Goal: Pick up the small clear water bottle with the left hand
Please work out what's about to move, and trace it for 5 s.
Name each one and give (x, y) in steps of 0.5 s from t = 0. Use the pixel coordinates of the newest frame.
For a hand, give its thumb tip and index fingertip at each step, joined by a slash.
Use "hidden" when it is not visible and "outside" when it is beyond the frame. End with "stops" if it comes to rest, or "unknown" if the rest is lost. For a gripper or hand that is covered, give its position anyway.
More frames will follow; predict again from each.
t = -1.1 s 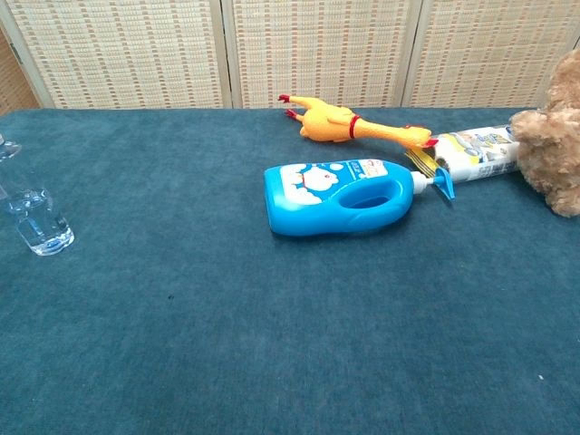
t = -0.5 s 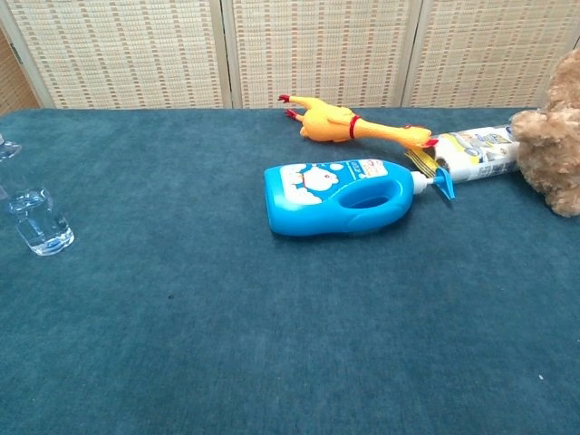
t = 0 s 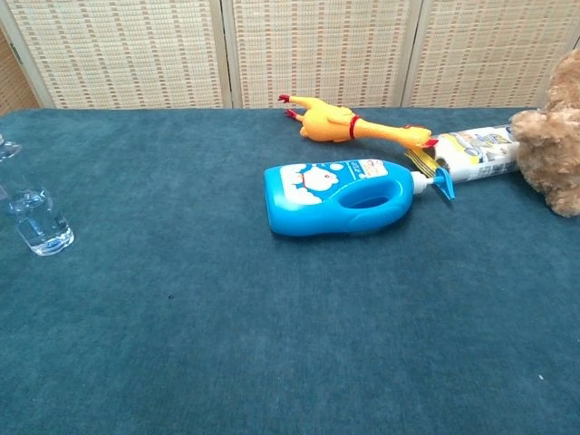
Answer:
small clear water bottle: (25, 197) (25, 197) (29, 196) (39, 187) (17, 170) hidden (11, 109) hidden (10, 132) (12, 122) (2, 104)
left robot hand: outside outside (25, 198)/(15, 166) (54, 176)/(44, 146) (33, 146)/(32, 130) outside outside outside (11, 95)/(11, 79) (8, 83)/(11, 71) outside

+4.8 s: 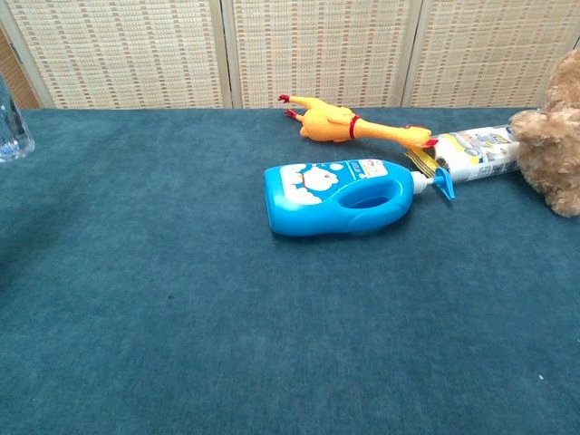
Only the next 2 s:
small clear water bottle: (1, 111) (3, 94) (13, 155) (25, 174) (33, 185)
left robot hand: outside outside (18, 122)/(19, 109) (35, 150)/(29, 120) (44, 167)/(35, 127)

